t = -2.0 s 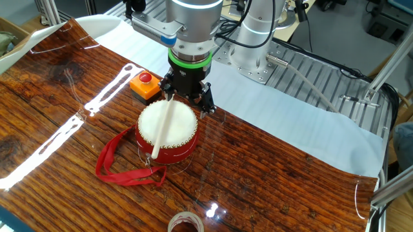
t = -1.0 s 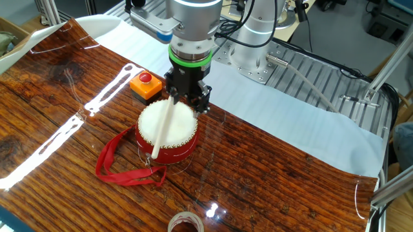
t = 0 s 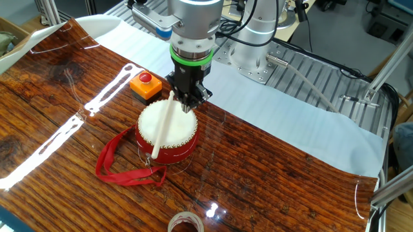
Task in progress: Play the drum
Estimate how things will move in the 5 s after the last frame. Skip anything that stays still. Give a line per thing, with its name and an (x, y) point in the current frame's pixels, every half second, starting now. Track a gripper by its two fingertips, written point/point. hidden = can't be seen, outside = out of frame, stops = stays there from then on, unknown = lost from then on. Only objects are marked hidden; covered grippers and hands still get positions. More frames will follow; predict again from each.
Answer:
gripper: (187, 111)/(187, 111) (187, 110)/(187, 110) (179, 114)/(179, 114) (176, 118)/(176, 118) (165, 126)/(165, 126) (157, 131)/(157, 131) stops

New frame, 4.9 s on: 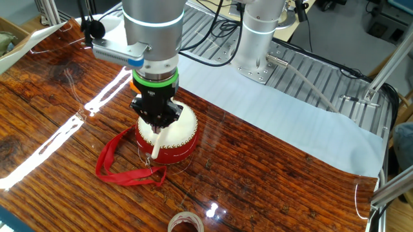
gripper: (157, 132)/(157, 132) (160, 134)/(153, 132) (161, 135)/(153, 133) (165, 137)/(151, 134) (168, 141)/(154, 136) (162, 146)/(148, 142) (162, 151)/(148, 147) (162, 156)/(148, 152) (158, 158)/(150, 156) (157, 157)/(150, 155) (160, 158)/(147, 154)

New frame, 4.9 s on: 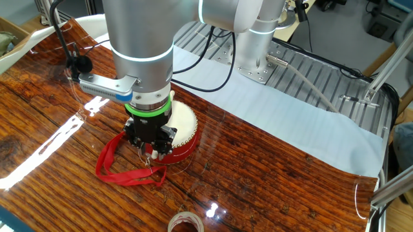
gripper: (159, 158)/(146, 154) (160, 158)/(147, 154) (160, 158)/(147, 154) (160, 158)/(147, 154) (161, 155)/(147, 151) (161, 142)/(154, 140) (161, 141)/(154, 139) (160, 139)/(153, 137) (166, 139)/(152, 135) (166, 137)/(152, 134) (166, 132)/(156, 129)

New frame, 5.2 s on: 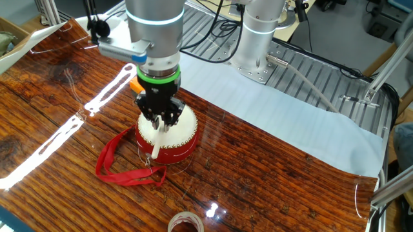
wooden drumstick: (163, 124) (163, 124) (163, 124) (163, 124) (164, 124) (164, 122) (154, 116) (145, 113) (140, 113) (138, 114) (137, 117)
gripper: (165, 129)/(158, 127) (165, 130)/(158, 128) (167, 129)/(161, 127) (167, 129)/(160, 127) (166, 129)/(161, 128) (164, 125)/(160, 124) (153, 120)/(149, 119) (144, 118)/(139, 116) (137, 114)/(133, 112) (136, 118)/(132, 116) (135, 120)/(131, 118)

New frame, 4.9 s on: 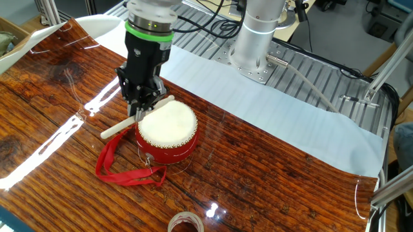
wooden drumstick: (138, 117) (133, 117) (129, 120) (128, 118) (128, 119) (127, 123) (132, 131) (138, 141) (143, 148) (121, 127) (124, 117)
gripper: (136, 120)/(133, 117) (131, 120)/(127, 117) (130, 119)/(126, 116) (126, 123)/(123, 119) (125, 123)/(122, 120) (126, 125)/(123, 122) (131, 137)/(128, 134) (143, 154)/(141, 151) (138, 154)/(135, 151) (120, 124)/(117, 120) (113, 124)/(111, 120)

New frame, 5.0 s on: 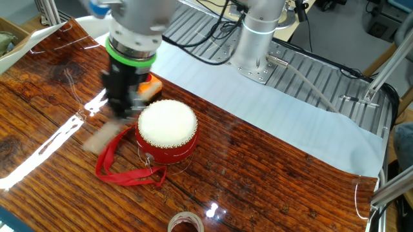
wooden drumstick: (124, 117) (108, 140) (135, 126) (136, 117) (137, 113) (140, 114) (143, 115) (145, 114) (146, 113) stops
gripper: (139, 127)/(136, 124) (100, 153)/(98, 149) (121, 138)/(118, 135) (132, 125)/(128, 122) (131, 124)/(128, 121) (132, 125)/(129, 122) (138, 127)/(135, 125) (140, 128)/(137, 125) (141, 121)/(138, 118) stops

